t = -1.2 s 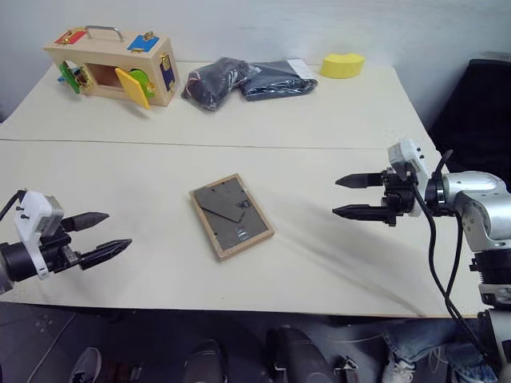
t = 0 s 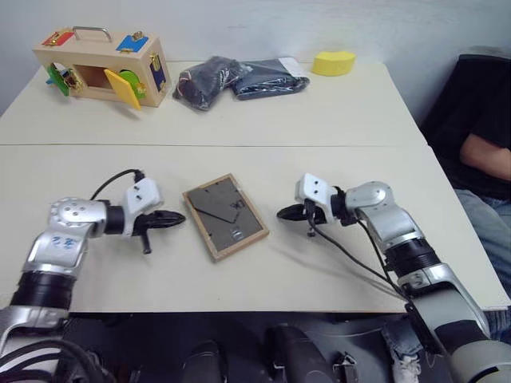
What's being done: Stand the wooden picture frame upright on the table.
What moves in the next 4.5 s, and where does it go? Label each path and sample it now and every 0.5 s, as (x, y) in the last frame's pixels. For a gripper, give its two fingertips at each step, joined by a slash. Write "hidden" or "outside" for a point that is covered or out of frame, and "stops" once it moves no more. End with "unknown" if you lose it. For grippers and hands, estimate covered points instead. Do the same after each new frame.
wooden picture frame: (224, 216) (232, 213) (236, 213) (234, 209) (241, 201) (248, 195) (247, 193) (244, 189) (240, 182) (237, 176)
left gripper: (184, 217)/(186, 219) (184, 221)/(189, 225) (205, 228)/(213, 231) (225, 229)/(232, 228) (229, 223)/(234, 221) (230, 218)/(235, 216) (230, 216)/(235, 215) (220, 211)/(225, 212) (184, 193)/(189, 207) (147, 175)/(153, 202)
right gripper: (278, 213)/(276, 215) (274, 221)/(272, 223) (269, 224)/(267, 225) (264, 228)/(263, 230) (266, 201)/(262, 220) (261, 178)/(254, 212) (268, 180)/(264, 187) (278, 188)/(276, 159) (268, 181)/(267, 174) (259, 175)/(258, 189)

